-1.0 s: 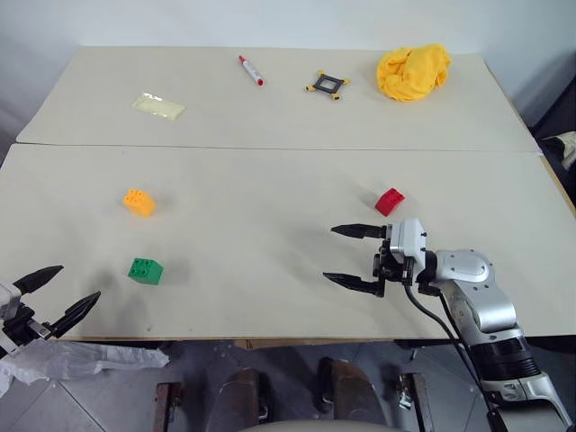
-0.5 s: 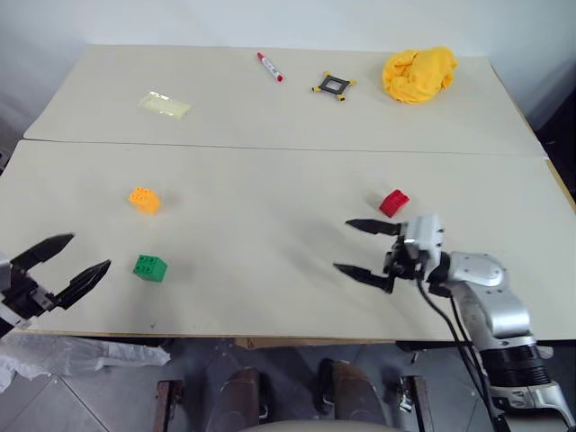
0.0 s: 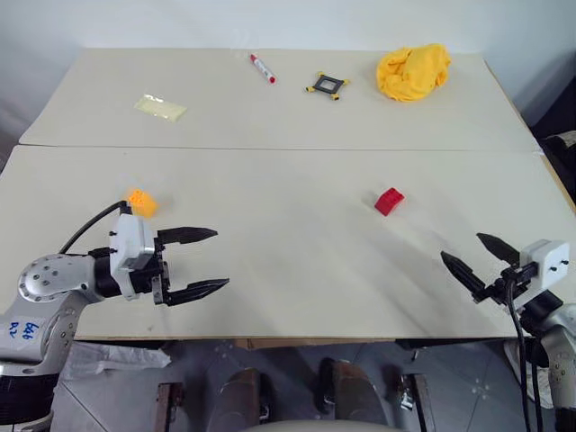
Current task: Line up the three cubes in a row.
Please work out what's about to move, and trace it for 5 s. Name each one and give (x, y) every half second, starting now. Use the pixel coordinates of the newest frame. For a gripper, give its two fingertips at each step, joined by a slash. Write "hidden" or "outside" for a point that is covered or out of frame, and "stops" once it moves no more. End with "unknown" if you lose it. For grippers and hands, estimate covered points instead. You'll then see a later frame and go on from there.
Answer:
red cube: (389, 202) (392, 202) (390, 204) (361, 215) (332, 226) (316, 233) (318, 234) (321, 234) stops
green cube: hidden hidden hidden hidden hidden (139, 275) (144, 270) (148, 266) (177, 233) (268, 229) (268, 229)
left gripper: (218, 233)/(229, 280) (224, 229)/(234, 274) (221, 232)/(231, 278) (166, 237)/(185, 275) (110, 241)/(139, 271) (50, 266)/(87, 285) (88, 266)/(121, 275) (127, 265)/(156, 266) (169, 228)/(198, 241) (267, 218)/(275, 241) (276, 218)/(276, 244)
right gripper: (476, 234)/(441, 251) (406, 179)/(378, 199) (392, 194)/(373, 210) (367, 197)/(357, 223) (341, 200)/(340, 237) (338, 203)/(340, 248) (338, 216)/(341, 262) (338, 229)/(341, 276) (356, 227)/(355, 273) (400, 228)/(385, 268) (398, 230)/(381, 271)

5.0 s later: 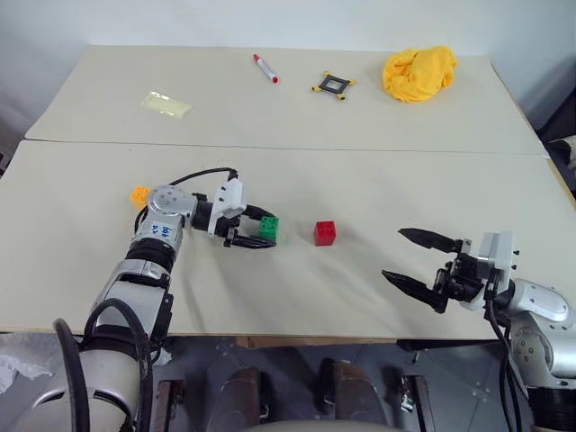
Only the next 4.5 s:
orange cube: (145, 200) (131, 205) (157, 195) (147, 199) (140, 206) (172, 218) (209, 230) stops
left gripper: (276, 218)/(276, 244) (217, 210)/(228, 247) (38, 286)/(85, 281) (95, 196)/(133, 203) (144, 191)/(167, 200) (182, 203)/(190, 220) (222, 220)/(224, 238) (212, 212)/(216, 244) (203, 214)/(208, 245) (197, 214)/(203, 244)
right gripper: (398, 230)/(381, 271) (364, 212)/(349, 257) (328, 198)/(319, 248) (328, 199)/(318, 250) (330, 201)/(319, 251) (333, 203)/(322, 252) (340, 206)/(328, 255) (341, 206)/(330, 255) (340, 210)/(330, 258) (339, 212)/(330, 261)

